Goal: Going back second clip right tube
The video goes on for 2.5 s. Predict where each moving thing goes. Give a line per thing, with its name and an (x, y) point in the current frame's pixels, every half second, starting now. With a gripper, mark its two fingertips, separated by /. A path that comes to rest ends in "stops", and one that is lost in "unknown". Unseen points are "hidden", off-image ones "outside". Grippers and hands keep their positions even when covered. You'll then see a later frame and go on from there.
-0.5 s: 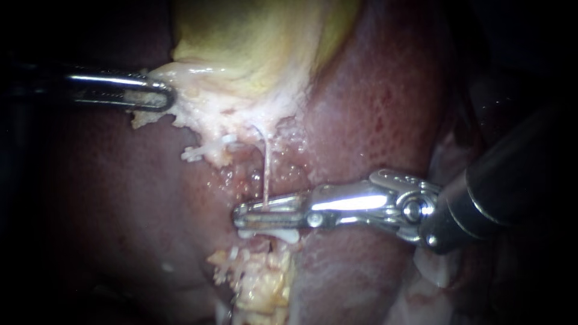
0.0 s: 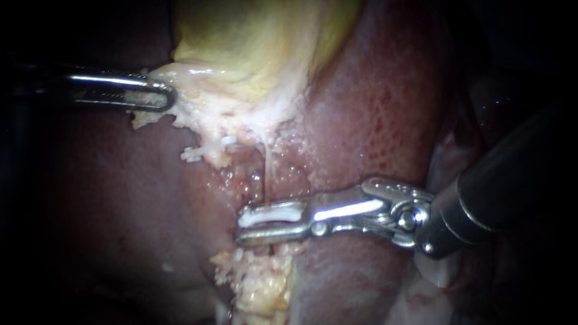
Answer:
white plastic clip: (270, 216) (274, 198) stops
right gripper: (241, 211)/(238, 238) (249, 188)/(244, 224) (254, 178)/(248, 221) (275, 176)/(264, 220) (301, 168)/(299, 217) (340, 156)/(342, 213)

